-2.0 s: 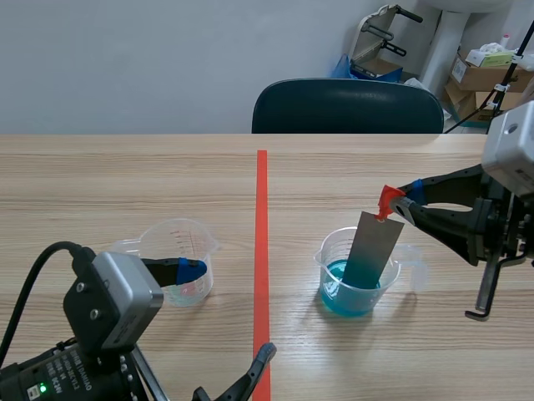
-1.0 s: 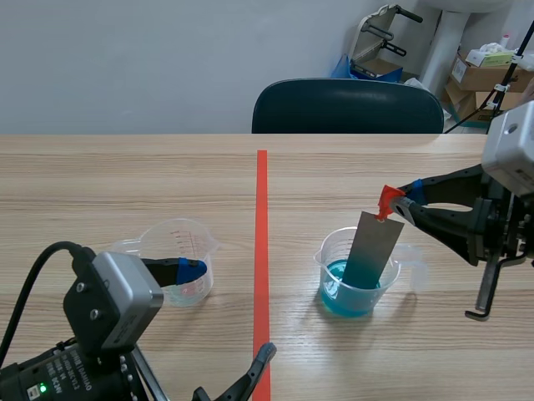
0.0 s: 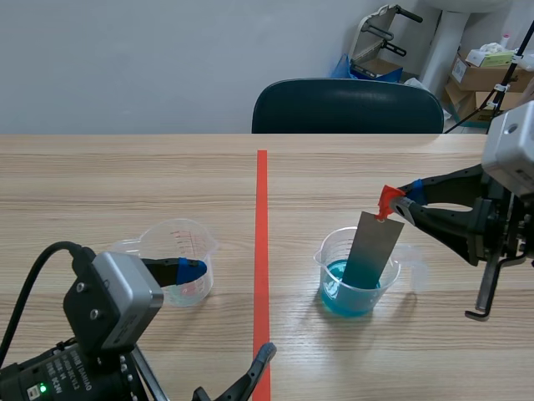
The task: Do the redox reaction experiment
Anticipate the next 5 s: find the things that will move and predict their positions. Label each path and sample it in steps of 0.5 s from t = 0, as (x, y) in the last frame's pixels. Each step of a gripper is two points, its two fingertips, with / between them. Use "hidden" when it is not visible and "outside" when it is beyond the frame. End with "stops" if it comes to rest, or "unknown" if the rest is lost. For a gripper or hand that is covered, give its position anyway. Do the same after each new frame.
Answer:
metal plate with red tab: (370, 249) (370, 249) (370, 249) (368, 242) (374, 200) (377, 188) (380, 175) stops
robot's right gripper: (401, 198)/(401, 197) (401, 198)/(401, 197) (401, 198)/(401, 197) (402, 196)/(402, 194) (408, 139)/(409, 138) (420, 105)/(421, 103) (416, 78)/(417, 76) stops

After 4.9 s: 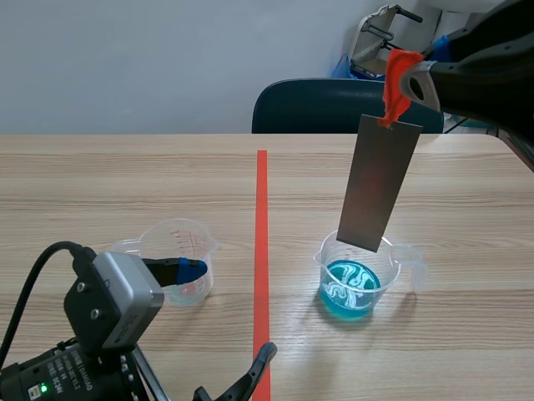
robot's left gripper: (203, 274)/(264, 343) (203, 274)/(264, 343) (203, 274)/(264, 343) (203, 274)/(264, 343) (203, 274)/(264, 343) (238, 285)/(239, 286) (295, 248)/(295, 248) (320, 230)/(320, 230) (307, 234)/(307, 234) (195, 294)/(195, 294) (85, 307)/(85, 307)

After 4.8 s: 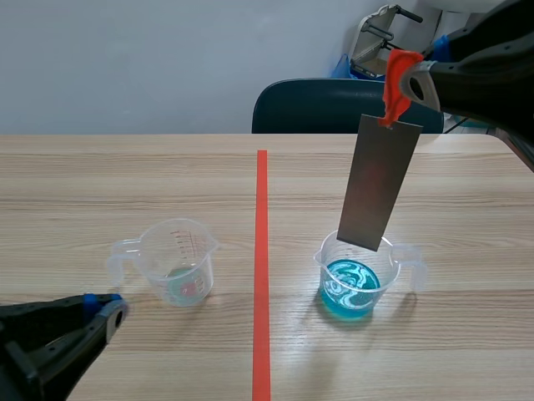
robot's left gripper: (121, 307)/(121, 307) (37, 298)/(37, 298) outside/(55, 305) outside/(66, 312) stops

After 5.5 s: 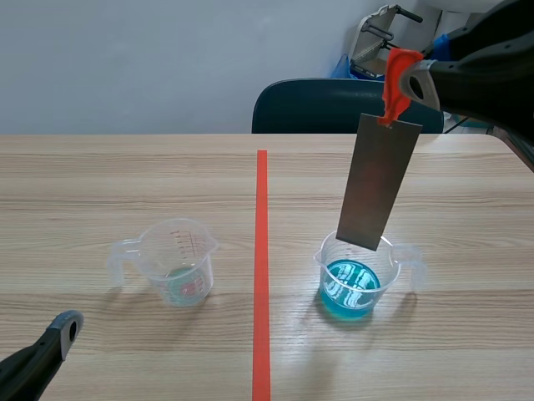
metal plate with red tab: (379, 170) (310, 157) (240, 143) (178, 131) (145, 137) (128, 156) (129, 153) stops
robot's right gripper: (415, 76)/(416, 74) (394, 37)/(395, 35) (281, 30)/(282, 27) (160, 5)/(161, 3) (123, 30)/(125, 29) (107, 50)/(108, 49) stops

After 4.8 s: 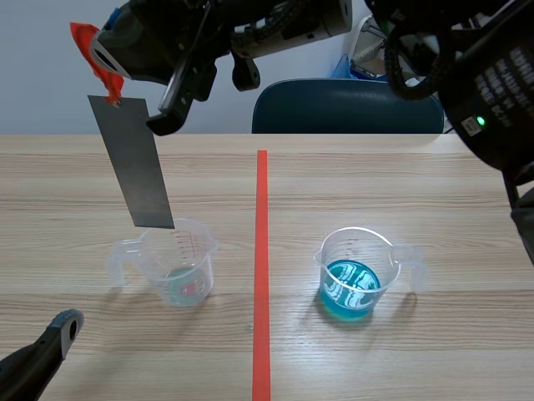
metal plate with red tab: (131, 151) (131, 151) (131, 151) (131, 151) (135, 161) (153, 196) (167, 214) (172, 228) (163, 241) (155, 253) (154, 255)
robot's right gripper: (107, 50)/(108, 49) (107, 50)/(108, 49) (107, 50)/(108, 49) (107, 50)/(108, 49) (109, 58)/(111, 57) (131, 118)/(132, 116) (152, 152)/(153, 151) (148, 164)/(149, 163) (142, 180)/(155, 156) (115, 234)/(147, 160) (114, 236)/(146, 162)

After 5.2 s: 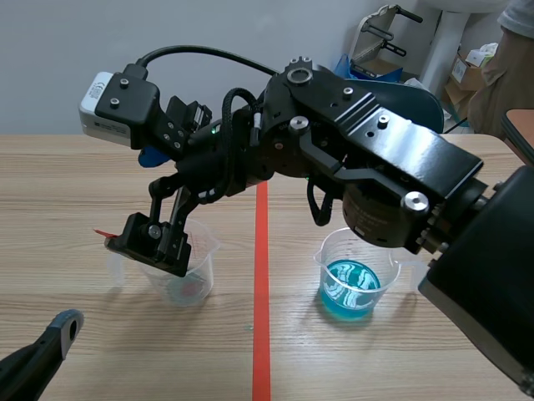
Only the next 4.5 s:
metal plate with red tab: (154, 255) (154, 255) (154, 255) (154, 255) (154, 255) (154, 255) (155, 254) (157, 254) (159, 253) (160, 277)
robot's right gripper: (114, 236)/(146, 162) (114, 236)/(146, 162) (114, 236)/(146, 162) (114, 236)/(146, 162) (114, 236)/(146, 162) (114, 236)/(146, 162) (114, 236)/(146, 162) (114, 236)/(146, 162) (113, 229)/(148, 154) (123, 268)/(156, 173)

